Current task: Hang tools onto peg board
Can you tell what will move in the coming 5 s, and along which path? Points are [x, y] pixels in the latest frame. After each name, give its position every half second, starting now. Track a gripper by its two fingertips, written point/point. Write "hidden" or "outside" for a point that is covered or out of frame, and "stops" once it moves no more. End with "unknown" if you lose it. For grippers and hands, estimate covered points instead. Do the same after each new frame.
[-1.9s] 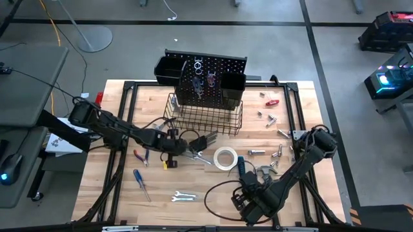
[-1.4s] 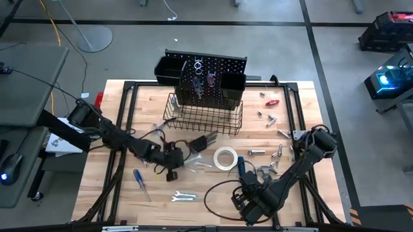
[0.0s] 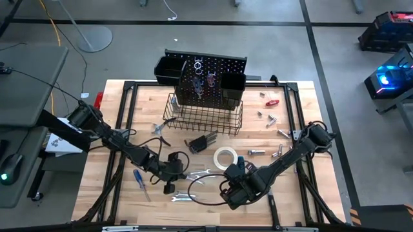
silver open-end wrench: [196, 180] [196, 180] [196, 180] hidden hidden hidden hidden hidden [206, 178] stops
robot's left gripper: [185, 178]/[185, 178] [185, 180]/[185, 180] [187, 177]/[187, 177] [190, 182]/[190, 182] [194, 182]/[194, 182] [195, 184]/[195, 184] [196, 179]/[196, 179] [188, 169]/[188, 169] [179, 179]/[179, 179] [188, 176]/[188, 176] [187, 182]/[187, 182]
robot's right gripper: [231, 181]/[231, 181] [231, 181]/[231, 181] [231, 182]/[231, 182] [225, 181]/[225, 181] [213, 194]/[217, 188] [215, 192]/[216, 184] [219, 194]/[220, 194] [217, 193]/[217, 193] [216, 180]/[216, 180] [218, 176]/[218, 176] [229, 198]/[229, 198]

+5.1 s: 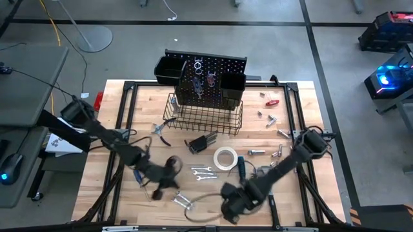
robot's left gripper: [178, 189]/[178, 189] [178, 200]/[178, 200] [163, 202]/[163, 202] [163, 200]/[163, 200] [163, 200]/[163, 200] [164, 199]/[164, 199] [168, 196]/[168, 196] [174, 189]/[174, 189] [174, 186]/[174, 186] [174, 185]/[174, 185] [175, 182]/[175, 182]
robot's right gripper: [232, 204]/[232, 204] [208, 208]/[208, 208] [192, 208]/[192, 208] [195, 205]/[195, 205] [194, 205]/[194, 205] [194, 207]/[194, 207] [193, 202]/[193, 202] [191, 194]/[191, 194] [191, 192]/[191, 192] [186, 184]/[186, 184] [191, 180]/[191, 180]

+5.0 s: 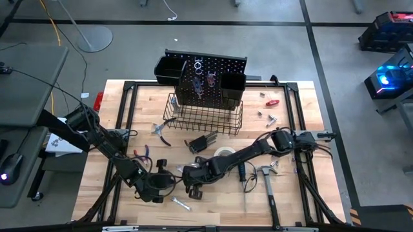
robot's left gripper: [175, 182]/[175, 182] [175, 182]/[175, 182] [175, 183]/[175, 183] [175, 181]/[175, 181] [176, 181]/[176, 181] [174, 181]/[174, 181] [173, 183]/[173, 183] [173, 184]/[173, 184] [173, 183]/[173, 183] [167, 187]/[167, 188] [174, 185]/[169, 191]
robot's right gripper: [191, 180]/[191, 180] [192, 180]/[192, 180] [192, 186]/[192, 186] [192, 186]/[192, 186] [192, 187]/[192, 187] [185, 183]/[185, 183] [186, 184]/[186, 184] [186, 184]/[186, 184] [191, 185]/[191, 185] [193, 184]/[193, 184] [213, 189]/[213, 189]

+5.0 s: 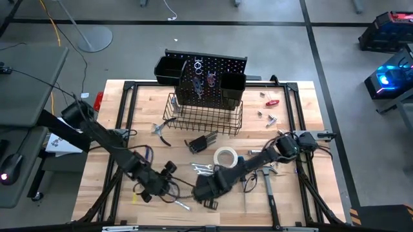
small silver wrench: hidden hidden hidden hidden hidden hidden hidden [168, 173] [172, 178] [175, 182] [174, 184]
robot's left gripper: [174, 185]/[169, 191] [180, 192]/[175, 197] [179, 197]/[179, 197] [176, 201]/[176, 201] [176, 197]/[176, 197] [176, 197]/[176, 197] [177, 197]/[177, 197] [163, 187]/[163, 187] [166, 183]/[166, 183] [165, 188]/[165, 188] [168, 188]/[168, 188]
robot's right gripper: [213, 189]/[213, 189] [218, 203]/[218, 203] [210, 204]/[210, 204] [211, 202]/[211, 202] [210, 201]/[210, 201] [209, 198]/[209, 198] [208, 198]/[208, 198] [207, 197]/[207, 197] [196, 192]/[196, 192] [190, 176]/[190, 176] [182, 176]/[182, 171]

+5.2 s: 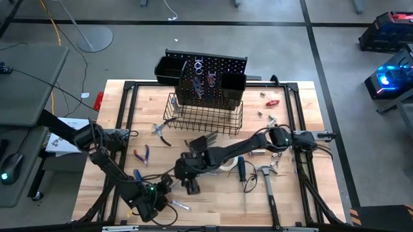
robot's left gripper: [169, 188]/[169, 188] [172, 187]/[172, 187] [175, 185]/[175, 185] [162, 178]/[162, 178] [162, 164]/[162, 164] [162, 181]/[162, 181] [165, 180]/[165, 180] [166, 179]/[166, 179] stops
robot's right gripper: [181, 184]/[180, 174] [187, 183]/[183, 173] [191, 179]/[191, 179] [191, 174]/[191, 174] [182, 146]/[182, 146] [183, 116]/[183, 116] [183, 120]/[183, 120] [183, 115]/[183, 115] [184, 112]/[184, 112] [188, 108]/[189, 106] [199, 121]/[204, 113]

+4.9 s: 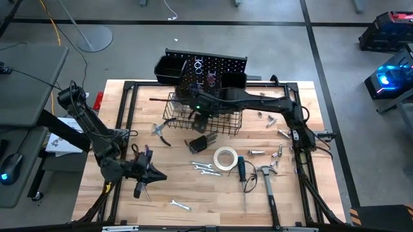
silver open-end wrench: [180, 205] [180, 205] [180, 205] [180, 205] hidden [194, 191] [194, 186] [190, 184] stops
robot's left gripper: [167, 178]/[167, 178] [168, 186]/[166, 190] [171, 197]/[166, 205] [172, 206]/[168, 214] [175, 200]/[172, 207] [188, 192]/[188, 192] [191, 182]/[191, 183] [182, 182]/[182, 182] [183, 189]/[183, 189] [182, 189]/[182, 189] [175, 187]/[175, 187]
robot's right gripper: [197, 118]/[202, 109] [206, 158]/[211, 148] [215, 191]/[221, 183] [209, 208]/[215, 200] [209, 210]/[214, 202] [211, 211]/[214, 207] [215, 201]/[217, 197] [209, 184]/[209, 184] [204, 182]/[204, 182] [204, 184]/[204, 184] [204, 179]/[204, 179]

